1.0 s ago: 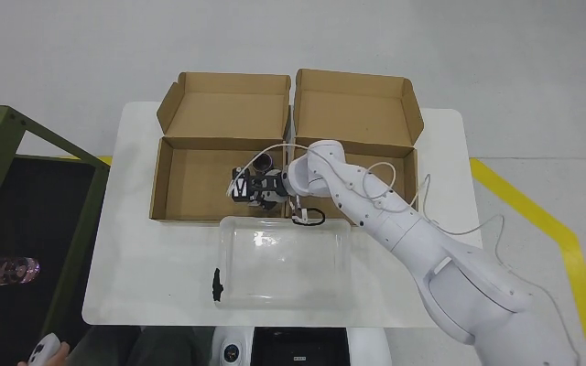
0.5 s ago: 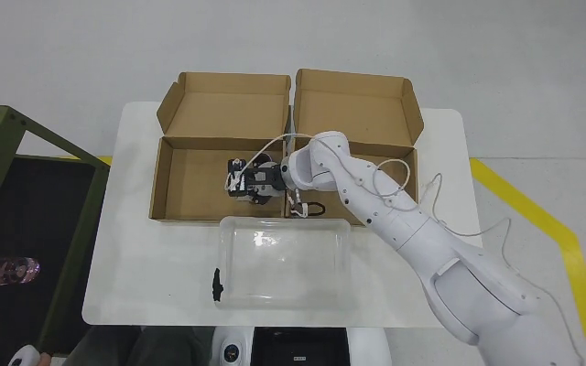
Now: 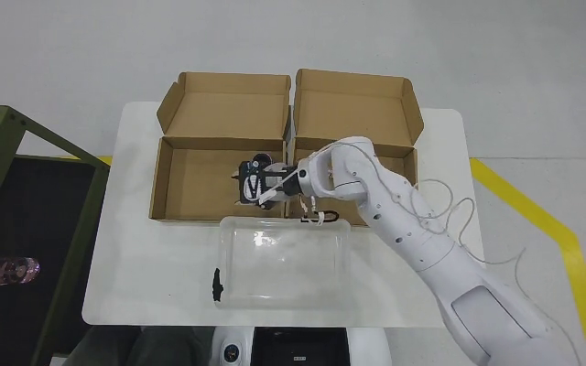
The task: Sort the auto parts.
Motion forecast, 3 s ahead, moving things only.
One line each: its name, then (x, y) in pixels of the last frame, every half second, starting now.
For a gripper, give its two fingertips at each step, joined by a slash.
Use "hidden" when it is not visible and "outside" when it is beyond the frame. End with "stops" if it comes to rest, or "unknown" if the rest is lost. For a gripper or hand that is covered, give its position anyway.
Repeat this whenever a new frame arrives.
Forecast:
robot's right gripper: (238, 206)/(236, 178) (265, 218)/(266, 189) (307, 222)/(313, 191) (361, 202)/(378, 177) (410, 198)/(436, 178) (412, 213)/(465, 179) (411, 215)/(468, 179)

